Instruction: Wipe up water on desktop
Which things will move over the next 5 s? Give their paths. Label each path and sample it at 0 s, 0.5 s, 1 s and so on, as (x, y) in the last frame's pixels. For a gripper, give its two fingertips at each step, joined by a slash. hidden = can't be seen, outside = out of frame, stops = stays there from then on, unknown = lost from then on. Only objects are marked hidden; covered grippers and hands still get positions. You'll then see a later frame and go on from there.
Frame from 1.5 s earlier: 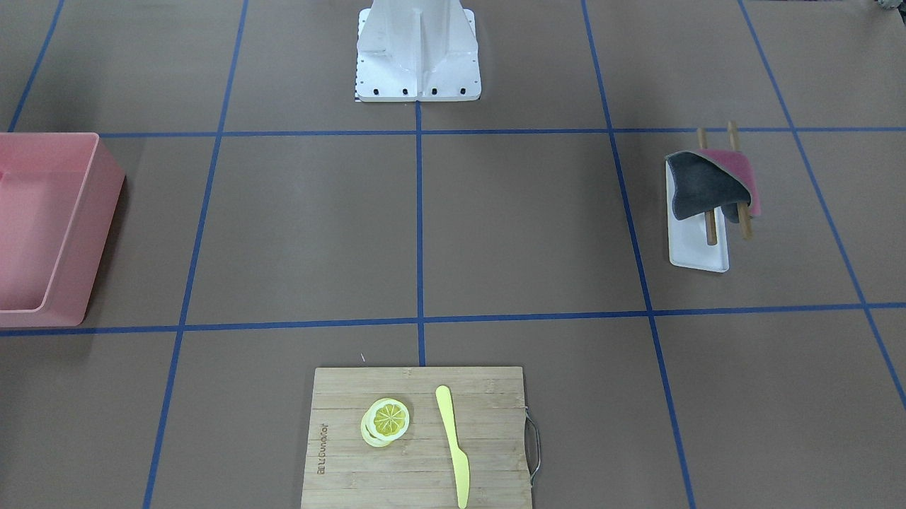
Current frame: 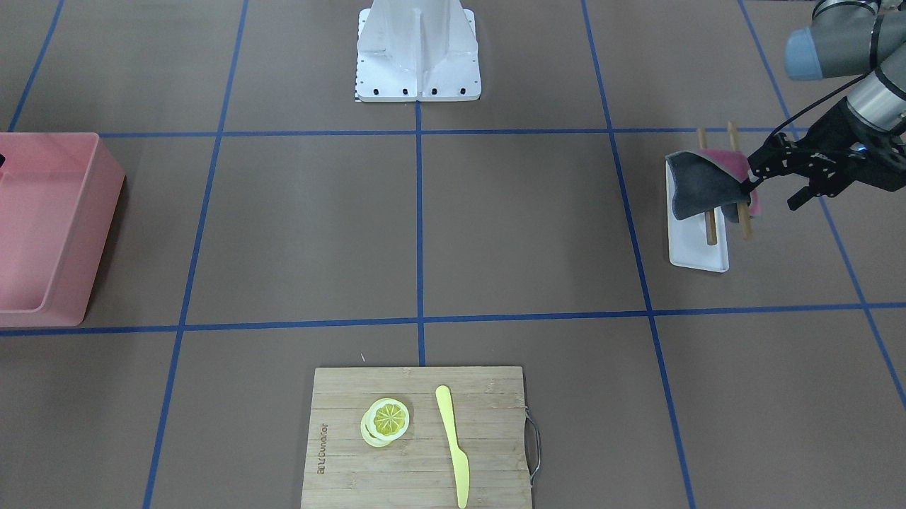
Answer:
pink and grey cloth: (713, 185) (714, 185) (715, 185) (708, 190) (680, 211) (600, 204) (513, 194) (444, 187) (401, 183) (358, 180) (290, 208)
robot's left gripper: (789, 206)/(744, 192) (760, 194)/(729, 183) (743, 190)/(738, 188) (747, 188)/(744, 187) (716, 205)/(714, 204) (627, 206)/(626, 206) (515, 192)/(514, 192) (442, 152)/(441, 152) (439, 141)/(434, 140) (558, 170)/(517, 158) (784, 203)/(729, 190)
robot's right gripper: (3, 165)/outside (10, 167)/outside (10, 168)/outside (17, 170)/outside (95, 181)/(29, 196) (288, 172)/(227, 200) (400, 135)/(347, 165) (419, 145)/(369, 171) (388, 166)/(381, 170) (339, 183)/(337, 184) (268, 209)/(266, 210)

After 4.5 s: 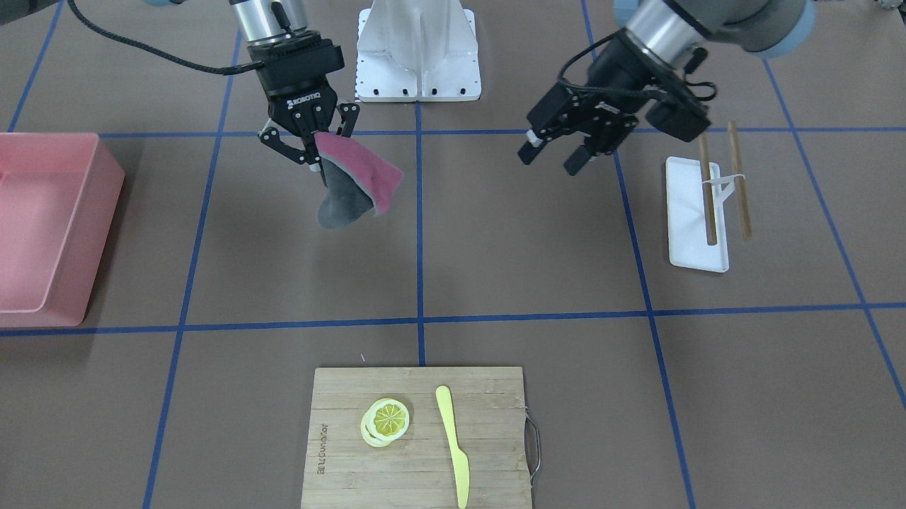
pink and grey cloth: (355, 180) (288, 209) (262, 223) (265, 233) (356, 231) (381, 228) (274, 220) (254, 211) (360, 202) (361, 193) (205, 189)
robot's left gripper: (570, 171)/(528, 160) (798, 204)/(741, 191) outside outside outside stops
robot's right gripper: (334, 185)/(333, 186) (265, 210)/(263, 210) (220, 207)/(218, 208) (229, 225)/(228, 225) (354, 231)/(352, 231) (369, 219)/(368, 219) (204, 201)/(203, 201) (231, 201)/(230, 201) (386, 198)/(385, 198) (344, 177)/(342, 177) (116, 180)/(114, 181)

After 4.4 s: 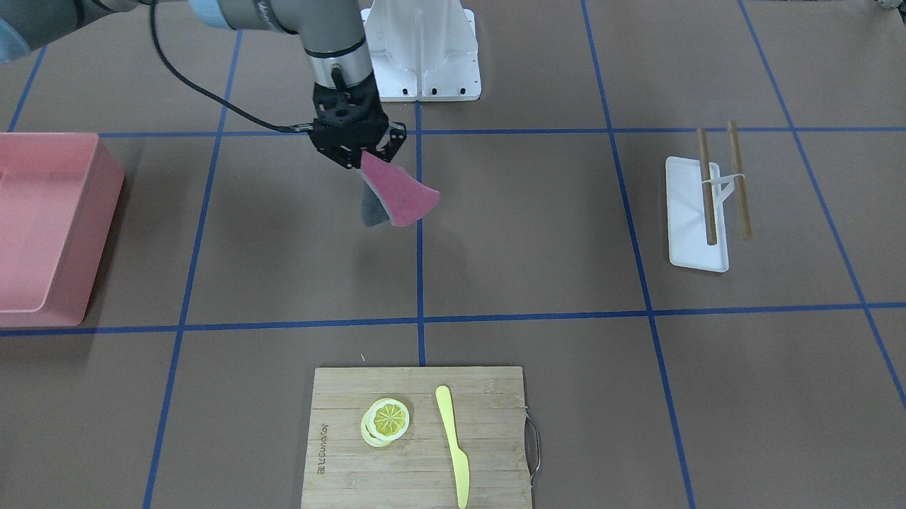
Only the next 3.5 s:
pink and grey cloth: (395, 194) (238, 190) (82, 186) (14, 199) (24, 229) (28, 240) stops
robot's right gripper: (375, 182)/(373, 182) (173, 178)/(171, 178) outside outside outside outside stops

